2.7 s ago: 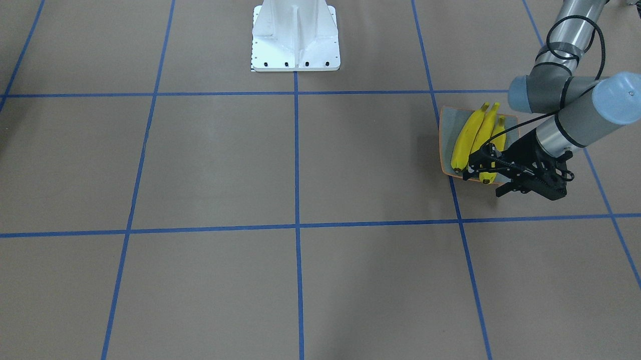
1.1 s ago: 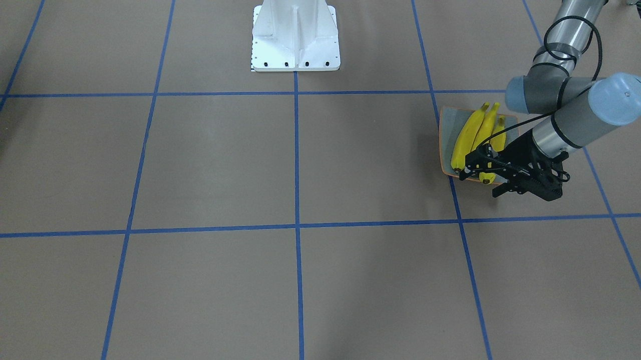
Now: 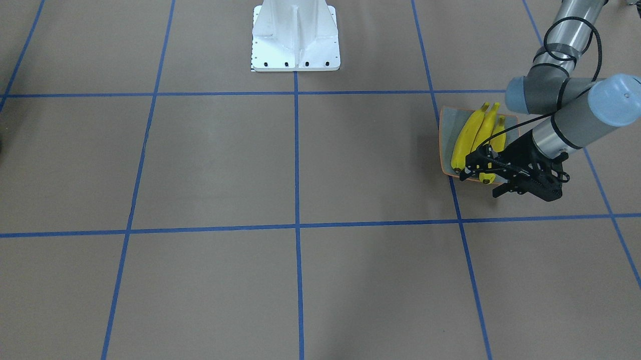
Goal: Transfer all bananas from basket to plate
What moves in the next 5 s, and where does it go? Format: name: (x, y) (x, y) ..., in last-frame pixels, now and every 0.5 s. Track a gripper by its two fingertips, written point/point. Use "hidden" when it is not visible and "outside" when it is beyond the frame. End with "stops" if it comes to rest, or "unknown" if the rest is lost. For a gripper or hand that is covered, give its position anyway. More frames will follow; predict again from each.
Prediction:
bright yellow banana: hidden hidden hidden hidden hidden hidden hidden hidden hidden (2, 135) (43, 149)
robot's left gripper: (491, 195)/(461, 179) (491, 195)/(461, 179) (488, 195)/(458, 180) (488, 195)/(457, 180) (488, 195)/(457, 180) (487, 195)/(457, 180) (485, 195)/(455, 179) (484, 194)/(454, 179) (474, 195)/(443, 181) (451, 187)/(420, 175) (421, 177)/(391, 165)
robot's right gripper: outside outside outside outside outside outside outside outside outside outside (30, 157)/(21, 156)

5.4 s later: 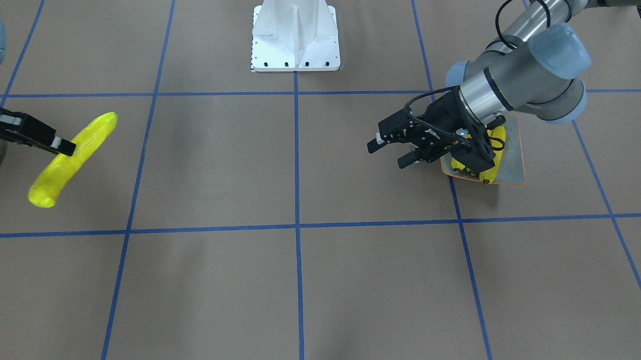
bright yellow banana: (72, 159) (120, 141) (167, 123) (202, 109) (222, 102) (229, 99) stops
robot's left gripper: (388, 159)/(361, 143) (311, 119)/(282, 93) (277, 101)/(247, 71) (275, 100)/(245, 69) (273, 97)/(243, 67) (269, 94)/(240, 64) (262, 90)/(232, 60) (257, 87)/(227, 57) (248, 84)/(222, 58) stops
robot's right gripper: (86, 149)/(76, 148) (129, 138)/(118, 140) (168, 119)/(156, 122) (213, 96)/(202, 99) (227, 93)/(216, 96) stops

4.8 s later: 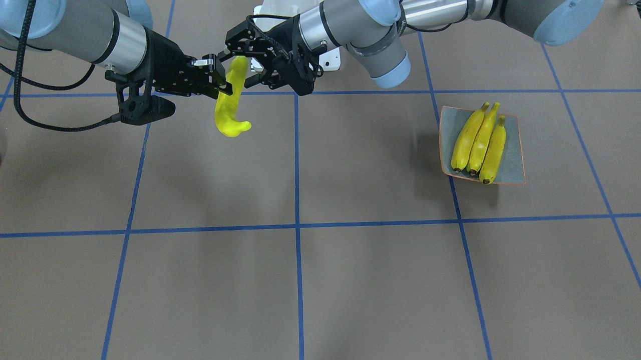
bright yellow banana: (231, 98) (231, 100) (231, 102) (235, 107) (241, 114) (246, 120) (326, 148) (402, 170) (442, 166) (483, 162) (520, 158)
robot's left gripper: (245, 85)/(220, 60) (244, 86)/(220, 63) (239, 85)/(220, 67) (235, 84)/(223, 72) (237, 86)/(224, 76) (247, 98)/(235, 88) (326, 139)/(315, 127) (417, 165)/(407, 150) (483, 184)/(473, 169) (510, 181)/(500, 167) (549, 163)/(540, 151)
robot's right gripper: (231, 90)/(219, 94) (231, 90)/(219, 94) (231, 90)/(220, 94) (232, 92)/(219, 96) (238, 85)/(206, 97) (222, 92)/(187, 103) (189, 107)/(155, 116) (175, 122)/(141, 128) (172, 127)/(139, 132) (163, 133)/(130, 136) (156, 133)/(123, 135)

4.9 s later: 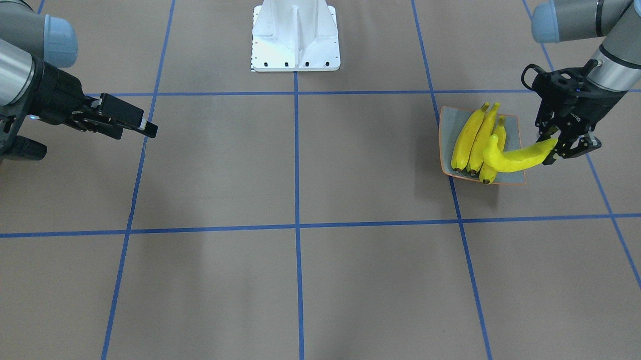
bright yellow banana: (518, 158) (532, 156) (527, 153) (519, 150) (510, 148) (502, 146) stops
robot's left gripper: (544, 164)/(534, 152) (565, 160)/(557, 149) (559, 159)/(551, 148) (550, 155)/(543, 144) (538, 150)/(533, 139) (529, 149)/(524, 138) (525, 148)/(520, 137) (521, 147)/(515, 136) (524, 150)/(511, 125) (522, 147)/(509, 121) (529, 132)/(516, 104)
robot's right gripper: (156, 133)/(124, 135) (147, 142)/(114, 144) (81, 172)/(44, 176) (38, 183)/outside (30, 181)/outside stops

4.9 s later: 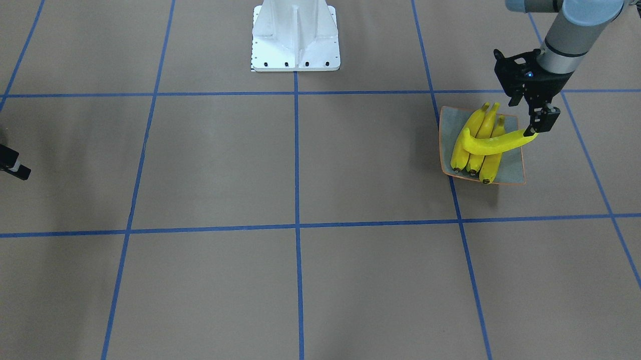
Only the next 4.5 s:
robot's left gripper: (528, 134)/(515, 106) (539, 128)/(521, 98) (595, 124)/(552, 98) outside/(617, 103) outside outside outside outside stops
robot's right gripper: (27, 176)/outside (21, 176)/outside outside outside outside outside outside outside outside outside

